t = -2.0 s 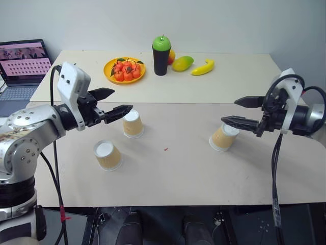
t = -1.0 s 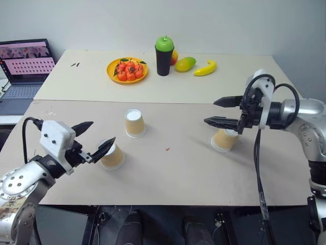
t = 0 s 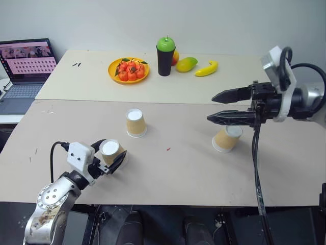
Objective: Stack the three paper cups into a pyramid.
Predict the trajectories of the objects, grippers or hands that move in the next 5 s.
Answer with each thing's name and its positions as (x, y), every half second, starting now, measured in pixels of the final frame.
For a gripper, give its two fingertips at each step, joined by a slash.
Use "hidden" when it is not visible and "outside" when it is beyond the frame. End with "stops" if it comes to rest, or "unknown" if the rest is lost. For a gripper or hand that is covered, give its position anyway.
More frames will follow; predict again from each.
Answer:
tan paper cup: (113, 154) (119, 152) (126, 150) (158, 145) (174, 145) (176, 146) (178, 147) stops
left gripper: (107, 139)/(127, 150) (116, 136)/(133, 146) (124, 133)/(139, 143) (163, 129)/(172, 143) (178, 113)/(187, 129) (174, 89)/(188, 105) (169, 64)/(188, 81) (136, 78)/(158, 87) (128, 111)/(148, 118) (136, 108)/(151, 114) (138, 106)/(152, 114)
right gripper: (211, 100)/(207, 118) (214, 100)/(209, 118) (216, 101)/(211, 118) (224, 98)/(216, 118) (228, 100)/(218, 120) (228, 100)/(218, 119) (229, 100)/(218, 118) (227, 100)/(217, 119) (225, 100)/(215, 118) (228, 97)/(217, 116) (228, 97)/(216, 117)

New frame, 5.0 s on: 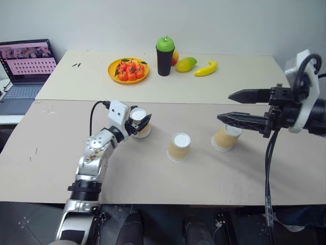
tan paper cup: (140, 123) (147, 145) (157, 146) stops
tan paper cup: (226, 137) (226, 137) (226, 137) (226, 137) (226, 137) (226, 136) (224, 134) (222, 132) (217, 119) (198, 104) (178, 116)
left gripper: (138, 106)/(152, 114) (153, 128)/(159, 145) (165, 130)/(169, 147) (169, 122)/(176, 142) (165, 101)/(174, 124) (156, 90)/(166, 113) (154, 97)/(164, 121) (152, 104)/(161, 130) (147, 113)/(156, 136) (142, 120)/(150, 143) (145, 120)/(153, 143)
right gripper: (228, 97)/(216, 117) (228, 100)/(217, 119) (236, 99)/(223, 118) (237, 101)/(225, 120) (241, 109)/(230, 125) (243, 121)/(232, 133) (237, 123)/(227, 132) (231, 124)/(222, 132) (226, 110)/(216, 119) (208, 93)/(198, 104) (188, 102)/(179, 115)

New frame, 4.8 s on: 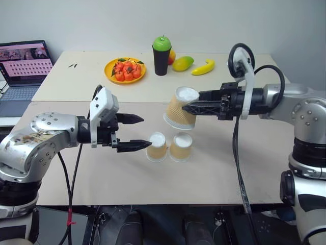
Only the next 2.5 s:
tan paper cup: (181, 109) (174, 127) (170, 131) stops
left gripper: (144, 120)/(152, 143) (145, 119)/(153, 142) (145, 119)/(153, 142) (147, 118)/(155, 142) (146, 117)/(154, 140) (134, 113)/(145, 133)
right gripper: (192, 95)/(182, 108) (182, 113)/(174, 127) (179, 114)/(168, 130) (181, 117)/(170, 134) (189, 117)/(180, 135) (224, 108)/(215, 127)

